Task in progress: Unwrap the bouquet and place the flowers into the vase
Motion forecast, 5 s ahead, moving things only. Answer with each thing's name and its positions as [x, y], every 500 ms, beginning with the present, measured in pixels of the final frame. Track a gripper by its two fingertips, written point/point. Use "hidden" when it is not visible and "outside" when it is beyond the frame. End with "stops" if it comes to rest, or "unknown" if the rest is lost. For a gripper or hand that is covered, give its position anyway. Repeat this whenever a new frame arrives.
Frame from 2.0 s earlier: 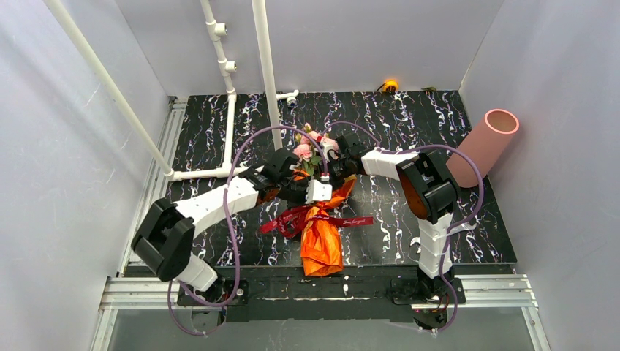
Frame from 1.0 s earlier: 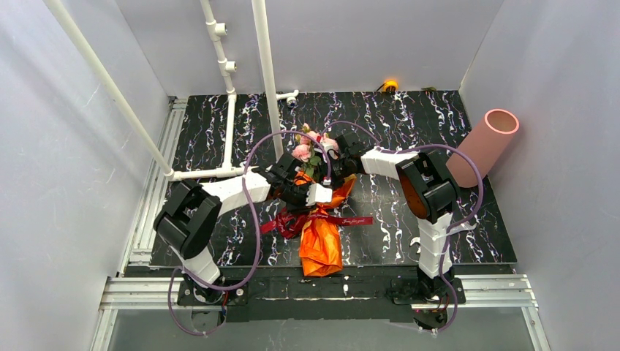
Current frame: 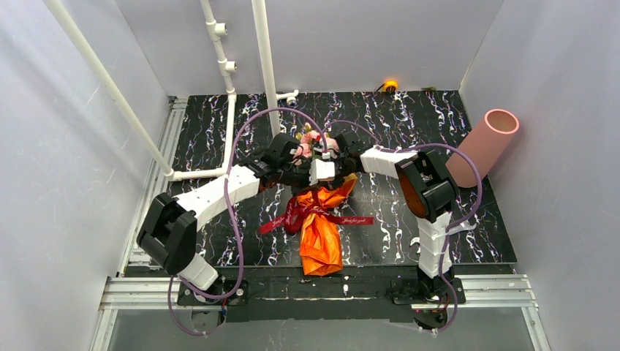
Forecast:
robot's left gripper: [321, 189]/[321, 189] [309, 191]/[309, 192] [311, 200]/[311, 200] [313, 204]/[313, 205] [315, 203]/[315, 208] [317, 198]/[317, 198] [312, 179]/[312, 179] [293, 183]/[297, 191] [308, 180]/[309, 193] [313, 185]/[313, 190] [304, 172]/[304, 172]

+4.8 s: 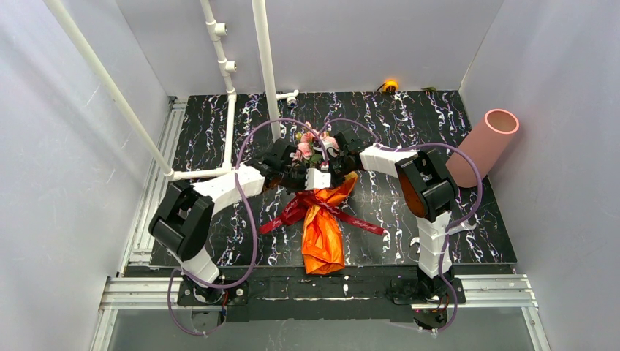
red ribbon: [313, 210] [296, 205] [295, 206] [294, 207] [294, 208] [284, 201] [275, 206] [275, 217] stops
robot's left gripper: [312, 186]/[312, 186] [292, 164]/[292, 164] [294, 173]/[297, 187] [306, 184]/[304, 191] [303, 192]/[301, 198] [272, 166]/[272, 166] [217, 179]/[217, 179] [234, 210]/[234, 210] [239, 210]/[242, 224] [275, 206]/[275, 214] [279, 213]/[278, 223]
robot's right gripper: [318, 193]/[318, 193] [318, 193]/[318, 193] [318, 193]/[318, 193] [318, 193]/[318, 193] [318, 193]/[318, 193] [319, 193]/[319, 193] [319, 193]/[319, 193] [320, 192]/[321, 191] [318, 191]/[328, 188] [316, 188]/[330, 184] [314, 181]/[327, 178]

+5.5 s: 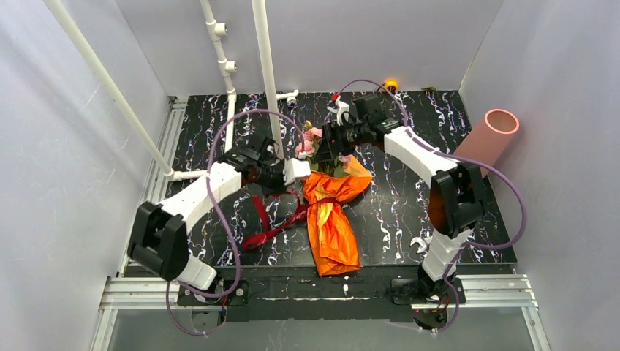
red ribbon: [278, 219] [294, 199] [308, 177] [328, 157] [344, 125] [353, 101] [346, 111] [340, 122] [361, 96] [398, 56] [402, 102]
robot's left gripper: [288, 191]/[288, 191] [301, 120]/[301, 120] [307, 92]/[307, 92] [295, 118]/[310, 144] [334, 138]/[342, 166] [350, 148]/[350, 148] [336, 109]/[336, 109] [342, 78]/[342, 78] [347, 64]/[347, 64] [318, 87]/[334, 113] [310, 99]/[327, 126]
robot's right gripper: [313, 160]/[326, 156] [315, 157]/[325, 147] [317, 156]/[318, 155] [329, 92]/[329, 92] [342, 37]/[342, 37] [354, 16]/[354, 16] [354, 69]/[364, 65] [336, 120]/[349, 105] [329, 123]/[329, 123] [375, 58]/[375, 58] [410, 39]/[410, 39]

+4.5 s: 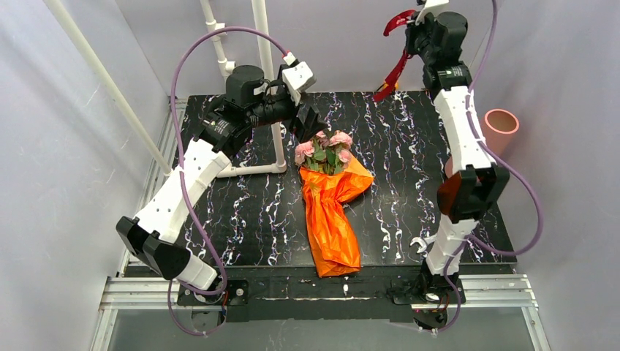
red ribbon: [399, 55] [402, 103] [405, 115] [406, 117] stops
orange wrapping paper: [333, 214] [333, 214] [333, 214] [333, 214] [333, 214] [333, 214] [334, 215] [337, 217] [354, 217] [365, 218] [367, 218]
robot's left gripper: [312, 97]/[328, 124] [309, 104]/[326, 130] [309, 127]/[323, 150] [302, 147]/[315, 171] [298, 177]/[306, 203] [274, 174]/[292, 194] [274, 176]/[289, 199] [303, 188]/[305, 212] [336, 168]/[334, 198] [364, 177]/[357, 201] [368, 183]/[358, 205]
robot's right gripper: [408, 28]/[408, 28] [409, 80]/[409, 80] [409, 107]/[411, 106] [395, 115]/[416, 106] [374, 102]/[395, 91] [308, 170]/[321, 157] [310, 191]/[310, 191] [360, 169]/[360, 169] [407, 191]/[407, 191] [422, 182]/[422, 182] [422, 186]/[422, 186]

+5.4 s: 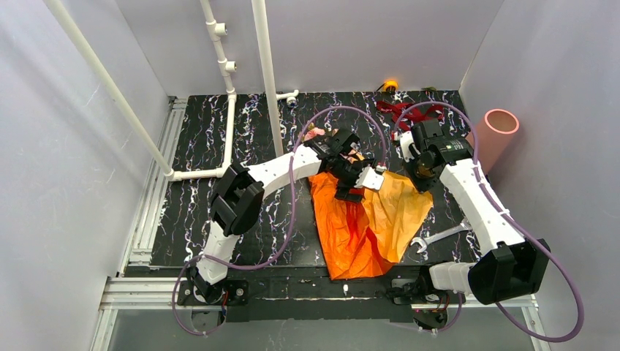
orange wrapping paper: [365, 217] [365, 217] [356, 221] [346, 224] [338, 226] [339, 219] [340, 213] [340, 207] stops
robot's left gripper: [370, 183]/[361, 203] [359, 193]/[359, 193] [285, 209]/[285, 209] [242, 240]/[242, 240] [243, 216]/[238, 232] [263, 179]/[262, 208] [280, 205]/[279, 224] [288, 195]/[289, 207] [299, 181]/[301, 198] [310, 179]/[314, 199] [305, 165]/[316, 184]
robot's right gripper: [421, 189]/[421, 189] [421, 190]/[421, 190] [427, 202]/[427, 202] [433, 214]/[433, 214] [425, 221]/[437, 205] [387, 182]/[400, 167] [373, 203]/[376, 200] [386, 188]/[390, 185] [380, 180]/[388, 174] [381, 209]/[384, 206] [385, 229]/[383, 217]

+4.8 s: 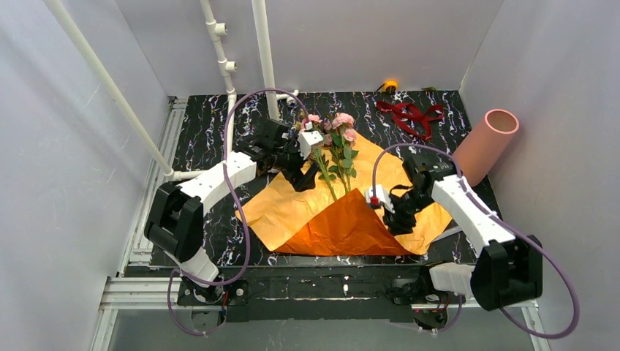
orange wrapping paper: [342, 205] [344, 209] [347, 218] [348, 222] stops
pink flower stem: [323, 157] [323, 157] [323, 157] [323, 156] [324, 155] [324, 155] [324, 155] [323, 155] [324, 145] [343, 102] [372, 47]
robot's left gripper: [305, 167]/[316, 186] [318, 229]/[312, 254] [298, 240]/[286, 265] [284, 226]/[276, 252] [291, 207]/[288, 236] [276, 177]/[292, 199] [270, 171]/[290, 192] [269, 170]/[288, 190] [270, 175]/[288, 197] [279, 179]/[295, 201] [286, 172]/[301, 196]
robot's right gripper: [388, 236]/[385, 224] [397, 253]/[388, 229] [400, 242]/[399, 220] [403, 247]/[405, 230] [391, 220]/[394, 198] [337, 168]/[350, 156] [317, 164]/[328, 157] [321, 162]/[322, 161] [324, 149]/[324, 149] [338, 115]/[338, 115] [431, 49]/[431, 49]

